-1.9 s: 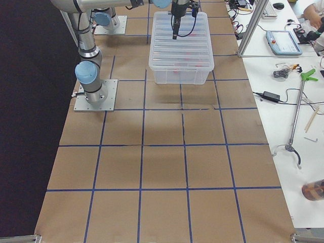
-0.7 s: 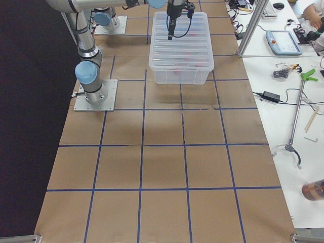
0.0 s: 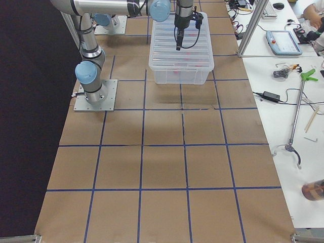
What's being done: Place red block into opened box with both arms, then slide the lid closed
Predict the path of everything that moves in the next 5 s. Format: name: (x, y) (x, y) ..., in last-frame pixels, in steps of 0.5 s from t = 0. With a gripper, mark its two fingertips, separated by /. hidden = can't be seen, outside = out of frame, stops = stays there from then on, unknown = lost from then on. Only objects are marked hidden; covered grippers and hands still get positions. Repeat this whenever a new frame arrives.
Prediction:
clear ribbed plastic lid: (181, 39) (181, 39) (181, 40) (181, 40) (182, 43) (183, 47) (184, 52) (184, 56) (183, 61) (183, 66) (183, 67)
robot's right gripper: (179, 40)/(178, 50) (182, 57)/(180, 68) (178, 66)/(176, 77) (174, 69)/(174, 80) (176, 72)/(179, 82) (179, 79)/(182, 89) (179, 84)/(182, 95) (179, 89)/(182, 100) (178, 96)/(181, 108) (177, 101)/(178, 114) (179, 100)/(180, 112)

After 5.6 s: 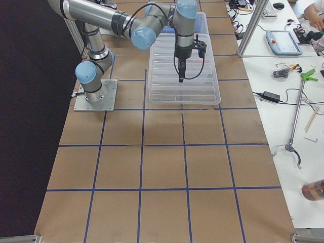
red block: hidden hidden hidden hidden hidden hidden hidden hidden (180, 19) (179, 24) (178, 30)
robot's left gripper: (185, 2)/(175, 1) (184, 13)/(174, 12) (184, 18)/(175, 16) (183, 20)/(174, 19) (181, 20)/(177, 19) (183, 8)/(179, 8) outside (185, 4)/(180, 4) (182, 17)/(178, 16) (180, 31)/(176, 31) (178, 37)/(174, 36)
robot's right gripper: (181, 71)/(181, 83) (179, 37)/(178, 47) (175, 26)/(174, 35) (173, 25)/(173, 34) (172, 27)/(171, 37) stops

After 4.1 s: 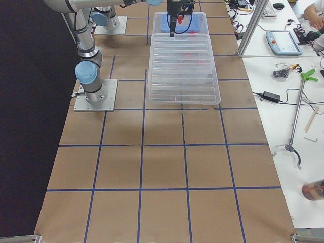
red block: (180, 19) (179, 25) (178, 31) (177, 38) hidden hidden hidden (177, 38) stops
robot's left gripper: (182, 19)/(178, 19) (179, 33)/(175, 33) (178, 37)/(174, 37) (183, 30)/(172, 30) (182, 13)/(170, 12) outside outside outside outside outside outside
robot's right gripper: (172, 27)/(171, 37) (172, 28)/(171, 37) (172, 28)/(171, 37) (172, 28)/(171, 38) (173, 30)/(173, 40) (179, 47)/(179, 58) (183, 81)/(184, 94) (182, 105)/(182, 119) (177, 111)/(178, 125) (174, 109)/(174, 123) (172, 106)/(172, 119)

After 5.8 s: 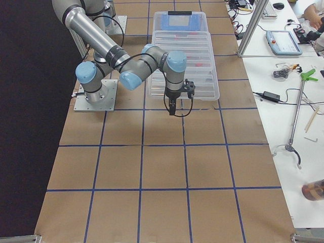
clear ribbed plastic lid: (183, 63) (183, 61) (183, 58) (183, 55) (183, 53) (183, 50) (183, 48) (182, 46) (182, 43) (182, 41) (182, 39)
robot's right gripper: (171, 101)/(171, 115) (173, 97)/(174, 110) (173, 95)/(175, 108) (173, 92)/(174, 104) (174, 89)/(176, 101) (175, 85)/(177, 98) (175, 82)/(177, 94) (175, 78)/(176, 89) (175, 76)/(175, 88) (174, 73)/(175, 84) (175, 71)/(175, 82)

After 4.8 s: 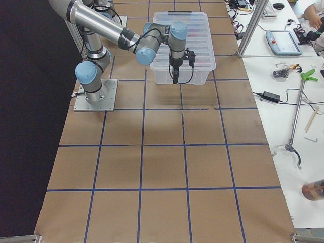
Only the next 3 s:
robot's right gripper: (174, 72)/(175, 83) (175, 70)/(175, 82) (178, 64)/(178, 75) (178, 42)/(177, 53) (172, 29)/(171, 39) stops

